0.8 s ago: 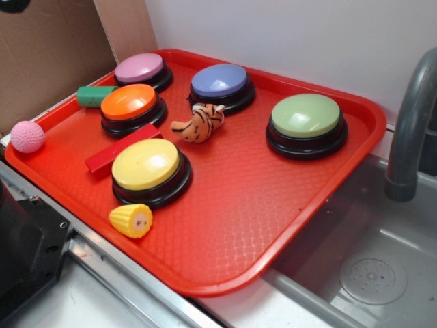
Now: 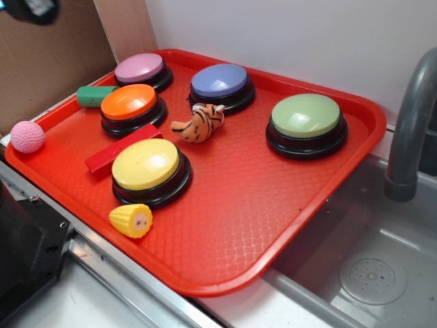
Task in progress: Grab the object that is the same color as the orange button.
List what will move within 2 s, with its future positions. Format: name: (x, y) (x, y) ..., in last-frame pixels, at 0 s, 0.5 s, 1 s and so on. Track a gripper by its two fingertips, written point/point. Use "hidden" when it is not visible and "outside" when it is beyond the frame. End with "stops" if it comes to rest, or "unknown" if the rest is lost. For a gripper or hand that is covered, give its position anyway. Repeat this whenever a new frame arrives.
orange striped plush tiger: (199, 123) (199, 123) (199, 123) (196, 125) (190, 127)
robot's right gripper: (17, 9)/(56, 19) (110, 46)/(159, 50) (170, 96)/(216, 99) (196, 131)/(238, 135) (198, 130)/(224, 134)

